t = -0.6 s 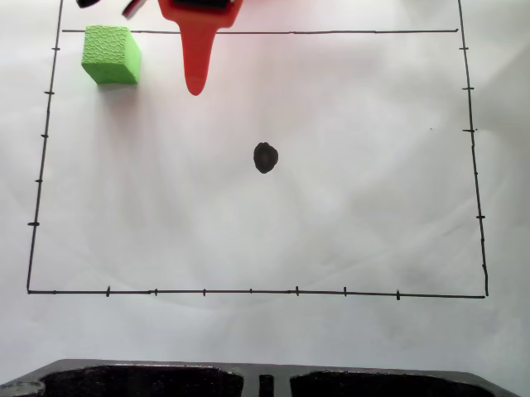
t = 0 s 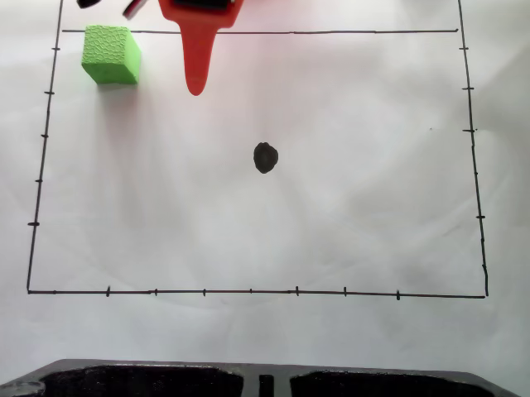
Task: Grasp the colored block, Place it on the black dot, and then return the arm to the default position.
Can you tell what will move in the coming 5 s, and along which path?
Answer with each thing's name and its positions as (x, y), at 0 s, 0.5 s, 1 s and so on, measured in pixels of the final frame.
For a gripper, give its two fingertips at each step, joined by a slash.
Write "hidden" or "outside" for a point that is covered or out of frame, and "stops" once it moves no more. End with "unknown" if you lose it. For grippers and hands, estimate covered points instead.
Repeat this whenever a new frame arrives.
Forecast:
green cube block: (112, 55) (112, 55) (112, 55) (112, 55) (112, 55) (112, 55) (112, 55) (110, 51) (108, 44) (153, 88) (250, 146)
orange gripper: (196, 93)/(198, 86) (165, 67)/(167, 56) (133, 41)/(136, 26) (104, 26)/(107, 2) (88, 58)/(86, 4) (97, 74)/(94, 15) (105, 87)/(104, 31) (105, 79)/(106, 30) (103, 67)/(105, 23) (148, 113)/(151, 67) (249, 172)/(246, 124)

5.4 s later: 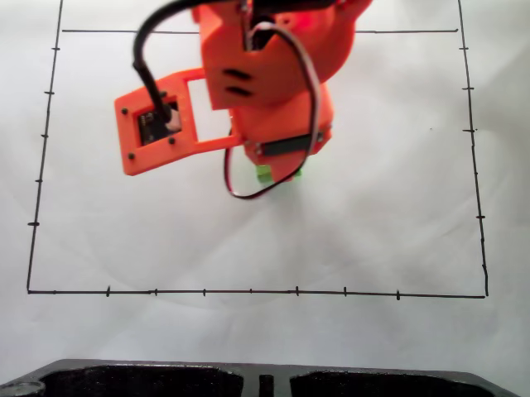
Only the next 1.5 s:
orange gripper: (283, 181)/(274, 132) (275, 183)/(267, 132) (285, 209)/(265, 127) (241, 109)/(227, 42)

